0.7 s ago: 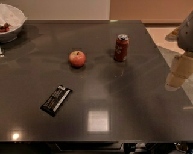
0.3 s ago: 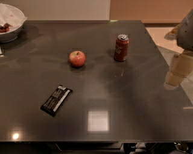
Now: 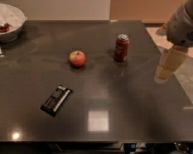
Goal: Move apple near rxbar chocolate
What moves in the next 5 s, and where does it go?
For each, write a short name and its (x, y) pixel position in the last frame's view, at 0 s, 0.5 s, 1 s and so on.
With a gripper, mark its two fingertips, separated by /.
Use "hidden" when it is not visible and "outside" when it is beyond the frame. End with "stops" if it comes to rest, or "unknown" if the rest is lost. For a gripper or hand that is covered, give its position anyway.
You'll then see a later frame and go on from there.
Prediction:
red apple: (78, 59) (78, 59) (78, 59) (78, 59) (78, 59) (78, 59) (78, 59) (78, 59) (78, 58) (78, 60) (81, 63)
robot gripper: (159, 82)/(157, 34) (141, 73)/(141, 30) (123, 66)/(125, 28) (108, 63)/(110, 28) (98, 65)/(100, 34) (87, 68)/(89, 40) (82, 68)/(84, 45) (79, 67)/(81, 49) (76, 67)/(78, 54) (78, 69)/(78, 55) (81, 72)/(79, 58)

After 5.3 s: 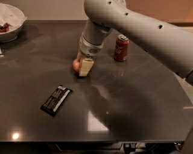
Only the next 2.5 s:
red apple: (81, 66) (81, 70) (80, 74) (79, 77) stops
robot gripper: (83, 75)/(80, 60) (84, 80)/(79, 63) (83, 83)/(77, 66) (82, 87)/(76, 69) (85, 92)/(74, 65) (87, 97)/(73, 60)

